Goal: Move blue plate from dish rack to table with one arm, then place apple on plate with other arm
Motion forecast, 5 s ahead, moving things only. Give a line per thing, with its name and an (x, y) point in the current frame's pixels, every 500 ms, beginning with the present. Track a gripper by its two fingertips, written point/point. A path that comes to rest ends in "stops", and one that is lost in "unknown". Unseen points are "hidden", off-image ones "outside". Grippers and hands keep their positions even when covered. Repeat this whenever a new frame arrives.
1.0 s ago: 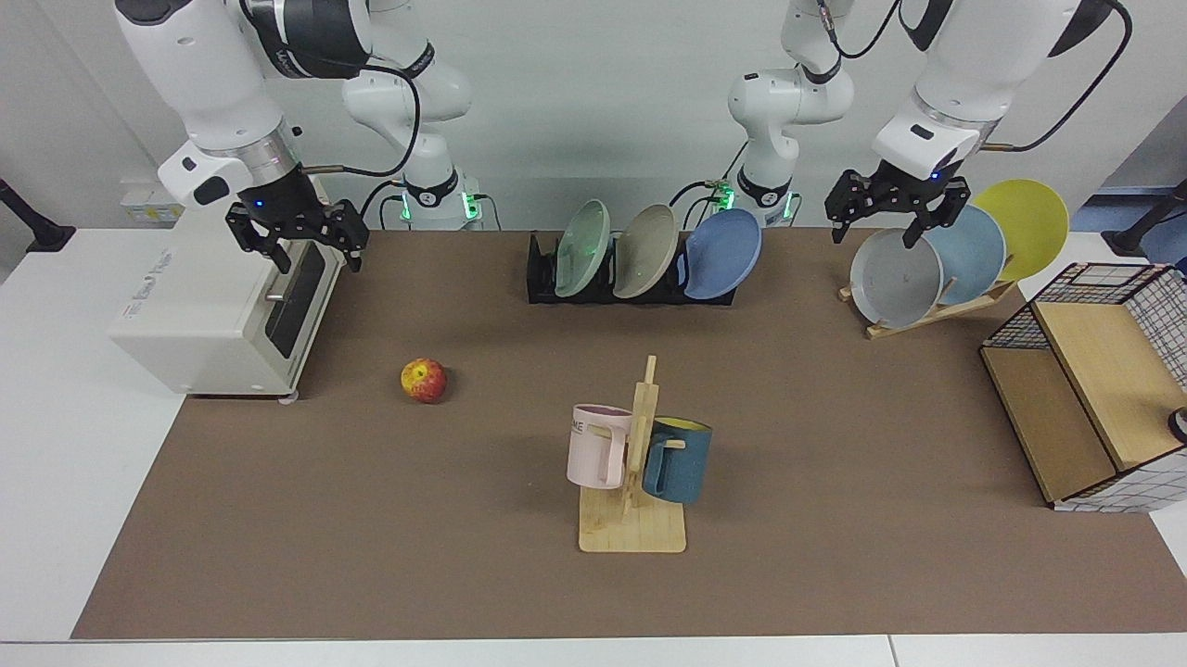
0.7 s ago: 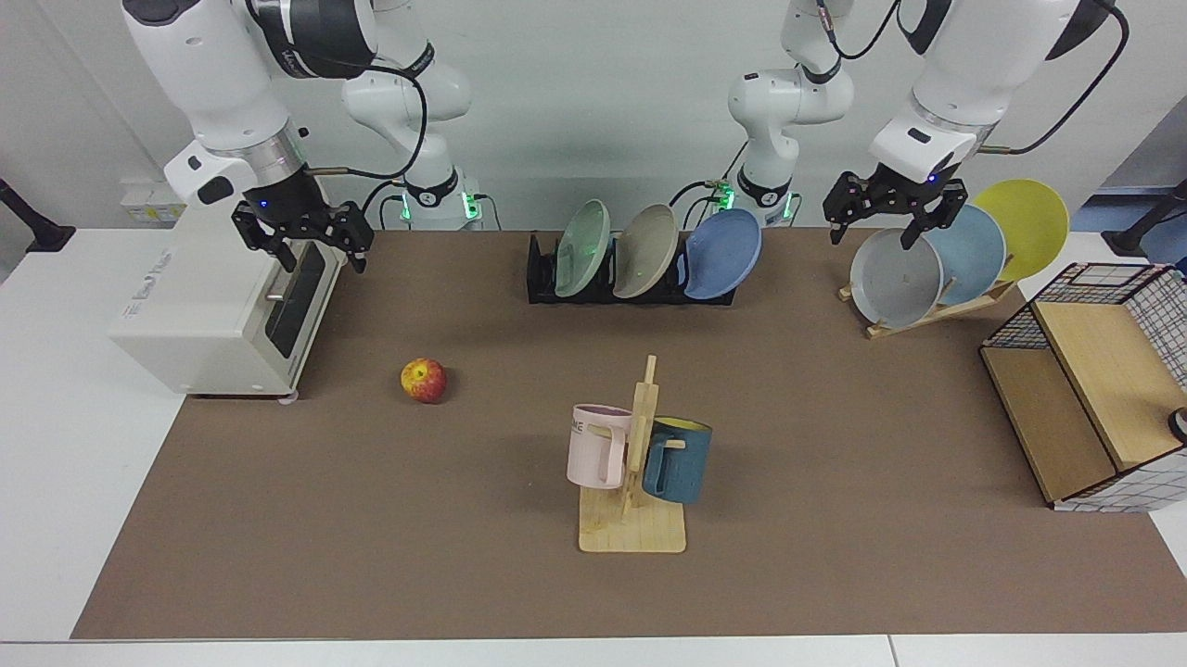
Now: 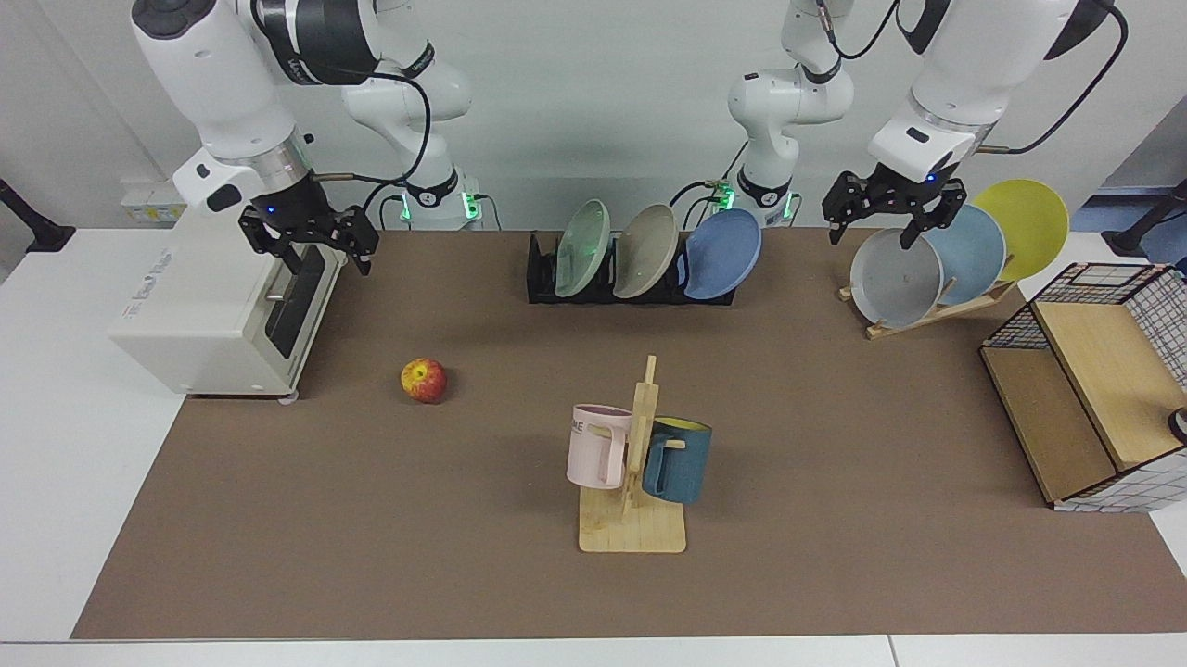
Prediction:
red-yellow apple: (423, 380) (423, 380) (423, 380) (423, 380) (423, 382) (412, 374) (380, 322) (363, 296) (362, 295) (370, 297) (418, 318)
blue plate: (721, 254) (721, 254) (721, 254) (721, 254) (721, 254) (723, 248) (744, 264) (735, 301) (674, 354) (623, 375) (613, 379)
left gripper: (299, 272)/(365, 274) (367, 332)/(430, 332) (384, 365)/(443, 365) (395, 385)/(447, 387) (397, 389)/(447, 391) (390, 384)/(438, 385) (355, 330)/(408, 333) (338, 304)/(392, 307) (338, 304)/(393, 307) (345, 307)/(400, 309) (394, 327)/(447, 329)
right gripper: (833, 243)/(905, 248) (829, 243)/(900, 246) (790, 239)/(855, 245) (735, 250)/(785, 256) (729, 246)/(775, 254) (747, 228)/(761, 236) (775, 239)/(786, 249) (773, 278)/(779, 290) (714, 332)/(717, 346) (665, 347)/(673, 359) (704, 338)/(724, 343)

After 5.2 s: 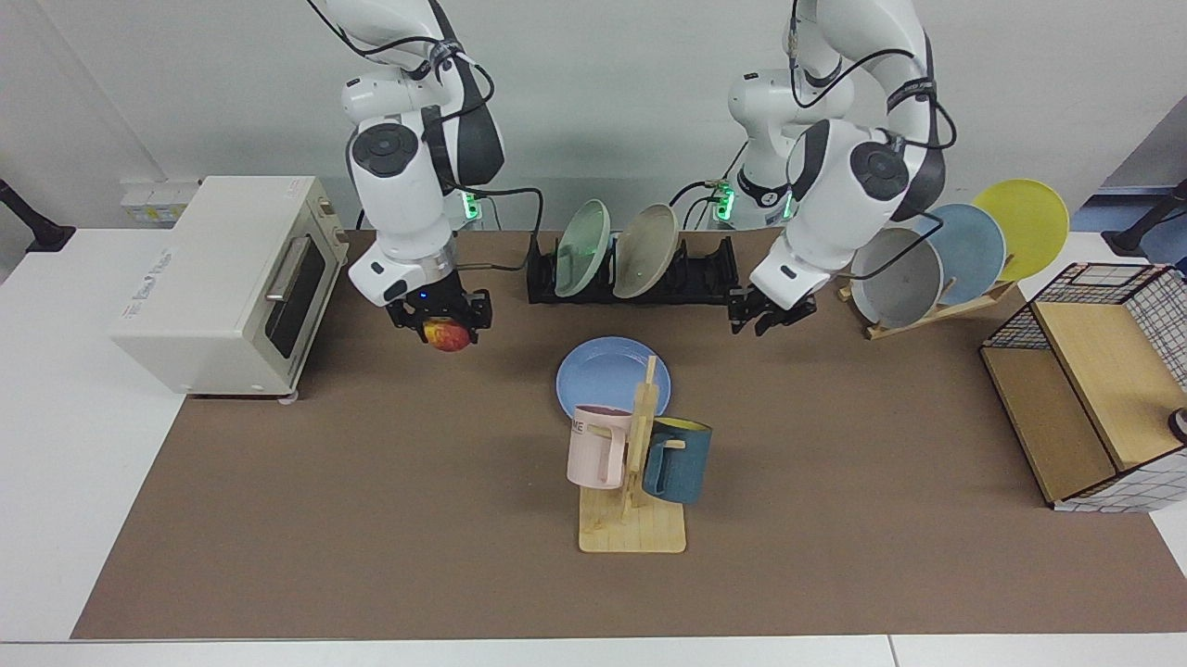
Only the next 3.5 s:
red-yellow apple: (445, 330) (515, 343) (585, 362) (614, 376) stops
left gripper: (423, 339)/(475, 341) (491, 352)/(540, 354) (562, 370)/(609, 374) (593, 381)/(638, 388) (596, 381)/(647, 388) (540, 369)/(599, 377) (429, 370)/(492, 373) (324, 342)/(393, 343)
right gripper: (735, 332)/(760, 333) (786, 294)/(832, 296) (821, 245)/(889, 250) (839, 233)/(910, 239) stops

